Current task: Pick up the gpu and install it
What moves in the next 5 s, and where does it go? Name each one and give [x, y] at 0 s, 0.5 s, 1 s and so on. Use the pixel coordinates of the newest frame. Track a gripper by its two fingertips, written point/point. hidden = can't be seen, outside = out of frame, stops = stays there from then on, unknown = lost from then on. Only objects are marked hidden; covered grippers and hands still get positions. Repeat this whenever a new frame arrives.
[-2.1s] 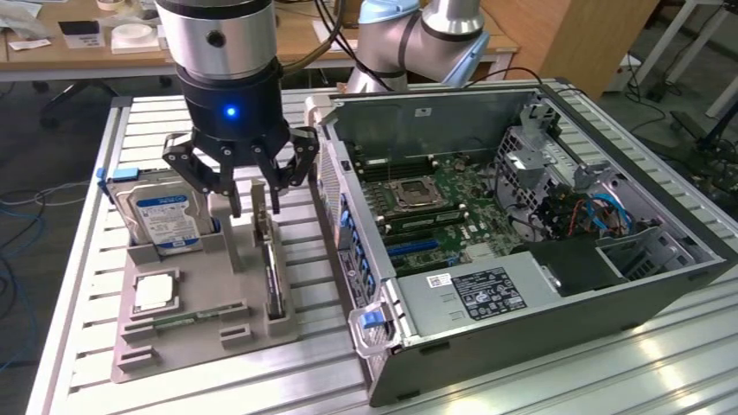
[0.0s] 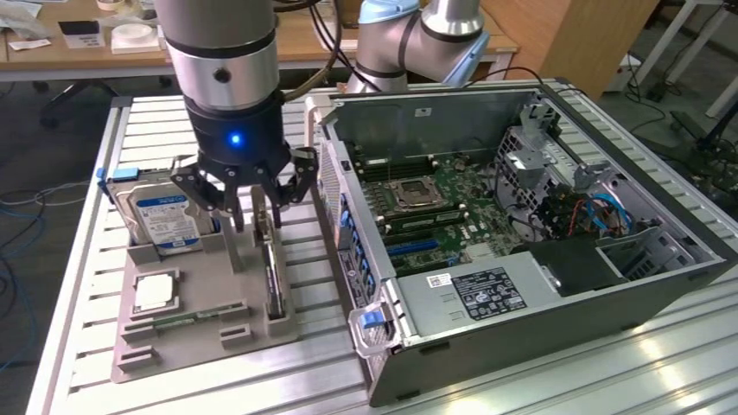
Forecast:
gripper: [276, 223]/[243, 226] [277, 228]/[244, 231] [277, 230]/[244, 233] [278, 233]/[245, 236] [278, 236]/[245, 239] [278, 236]/[246, 239] [280, 237]/[248, 241] [281, 241]/[249, 244] [281, 244]/[249, 248] [282, 249]/[250, 253] [283, 253]/[252, 257]

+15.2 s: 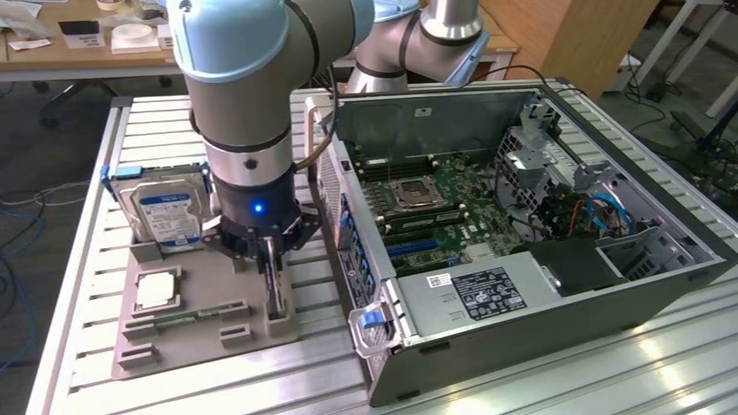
graphics card: [270, 255] [270, 252] [269, 249] [269, 243] [267, 235] [266, 228] [264, 217] [263, 206] [262, 195] [260, 184] [259, 175]
gripper: [278, 266]/[264, 268] [277, 263]/[263, 265] [277, 260]/[263, 262] [276, 254]/[262, 256] [275, 246]/[261, 249] [274, 238]/[259, 240] [273, 230]/[258, 232] [272, 221]/[256, 223] [271, 209]/[254, 211] [269, 197]/[252, 199] [268, 186]/[250, 187]

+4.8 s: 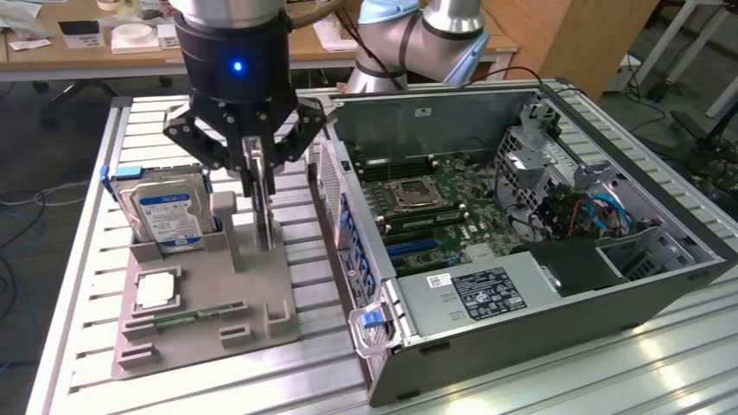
graphics card: [259, 178] [258, 172] [257, 167] [256, 162] [255, 157] [256, 156] [265, 152] [279, 145] [304, 143] [332, 142] [356, 140]
gripper: [268, 190]/[251, 192] [267, 178]/[249, 180] [266, 168]/[247, 170] [265, 160]/[246, 161] [264, 154]/[245, 155] [264, 153]/[245, 155] [272, 152]/[253, 154] [287, 151]/[268, 152] [311, 148]/[293, 149] [339, 145]/[322, 146] [364, 142]/[347, 143]

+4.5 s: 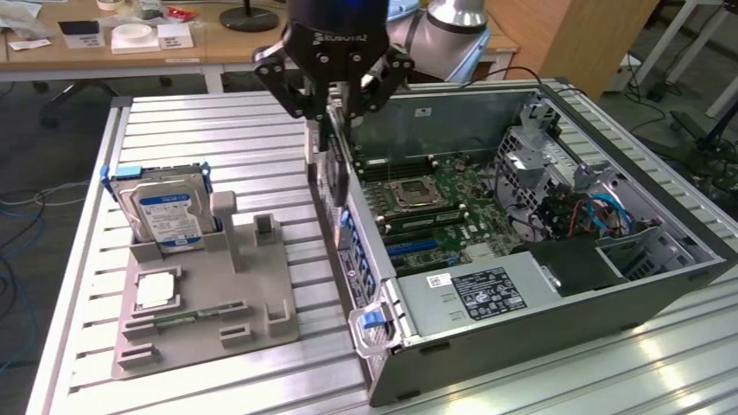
graphics card: [332, 142] [356, 140] [379, 138] [397, 136] [412, 135] [425, 134] [437, 132] [449, 131] [460, 130] [470, 130] [480, 129]
gripper: [339, 145]/[322, 146] [364, 142]/[347, 143] [382, 140]/[366, 141] [400, 138]/[384, 139] [416, 136]/[400, 138] [429, 135]/[414, 136] [442, 134]/[427, 135] [454, 132]/[439, 134] [465, 131]/[451, 133] [476, 130]/[462, 131] [487, 129]/[474, 130]

